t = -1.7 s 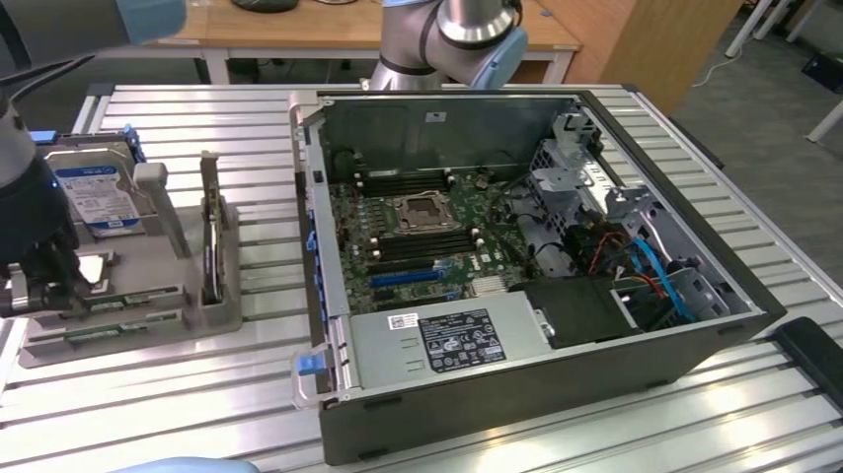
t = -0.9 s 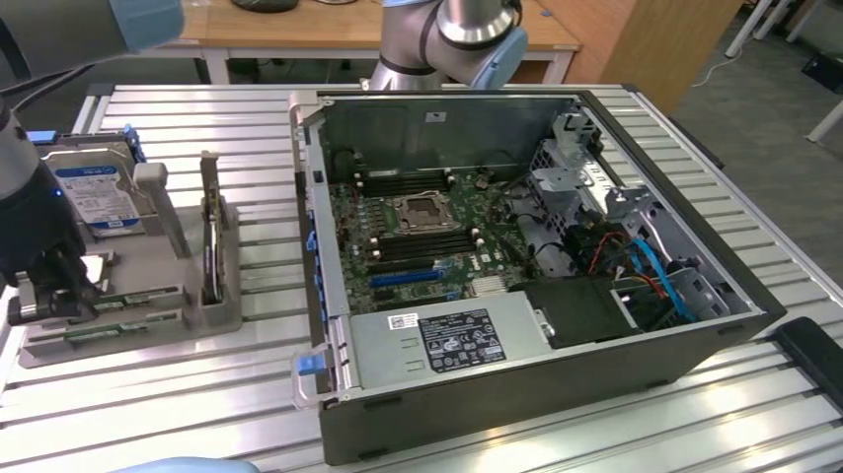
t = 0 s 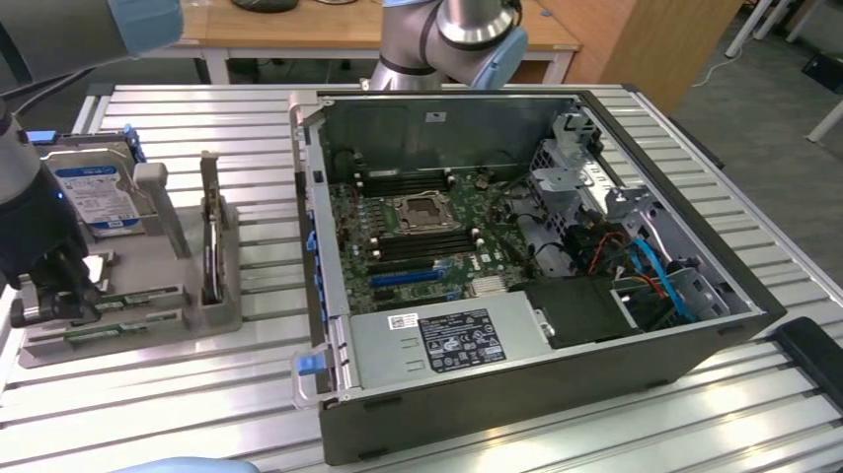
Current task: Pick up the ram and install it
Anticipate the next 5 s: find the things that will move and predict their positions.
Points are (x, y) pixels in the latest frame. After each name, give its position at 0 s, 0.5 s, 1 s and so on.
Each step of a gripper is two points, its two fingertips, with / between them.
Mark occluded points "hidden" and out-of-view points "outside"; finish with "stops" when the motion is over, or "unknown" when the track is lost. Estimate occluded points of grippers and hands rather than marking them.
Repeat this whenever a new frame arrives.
gripper: (90, 303)/(89, 320) (93, 305)/(91, 323) (96, 308)/(94, 325) (98, 310)/(95, 327) (100, 311)/(96, 329) (102, 312)/(98, 329) (105, 313)/(101, 331) (107, 315)/(103, 333) stops

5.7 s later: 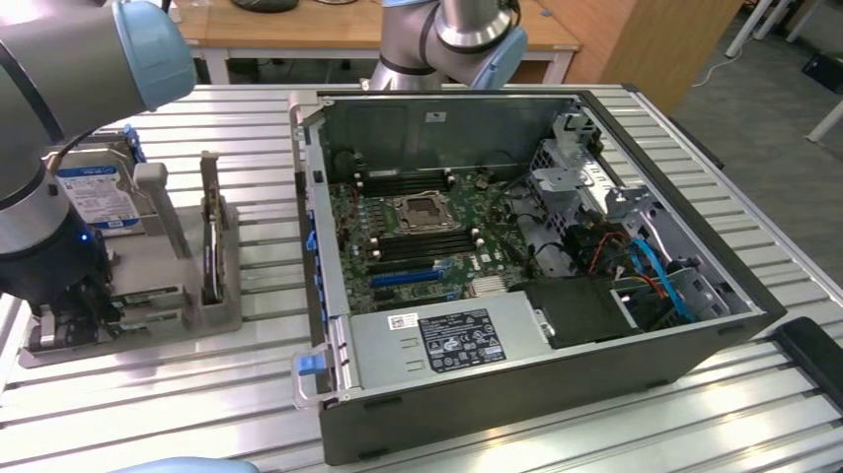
green RAM stick: (105, 330) (105, 330) (105, 330) (105, 330) (105, 330) (104, 327) (102, 323) (99, 318) (94, 311) (87, 301) (80, 290)
gripper: (110, 322)/(106, 339) (110, 325)/(107, 337) (109, 329)/(108, 332) (109, 329)/(108, 332) (108, 328)/(107, 331) (107, 327)/(106, 329) (104, 323)/(103, 326) (100, 318)/(99, 321) (95, 311)/(94, 314) (89, 304)/(88, 307) (81, 294)/(80, 297)

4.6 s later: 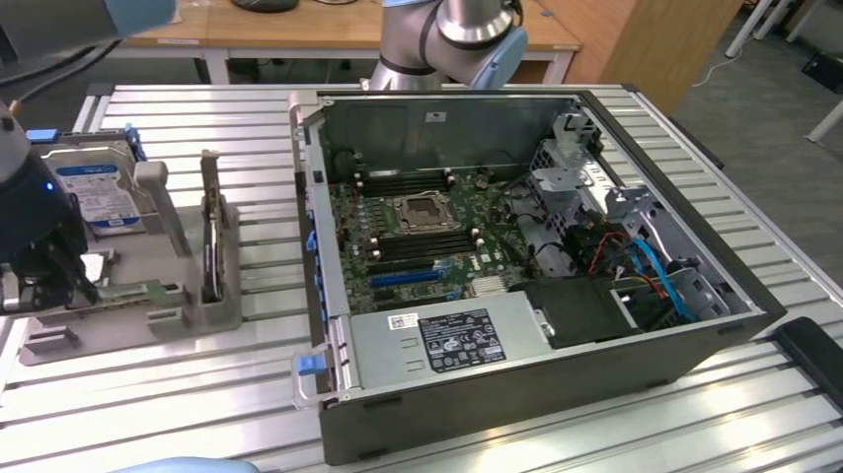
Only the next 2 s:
green RAM stick: (86, 300) (78, 288) (70, 275) (61, 259) (52, 243)
gripper: (87, 302)/(86, 305) (79, 292)/(78, 295) (68, 278)/(67, 281) (56, 263)/(55, 266) (43, 248)/(42, 251)

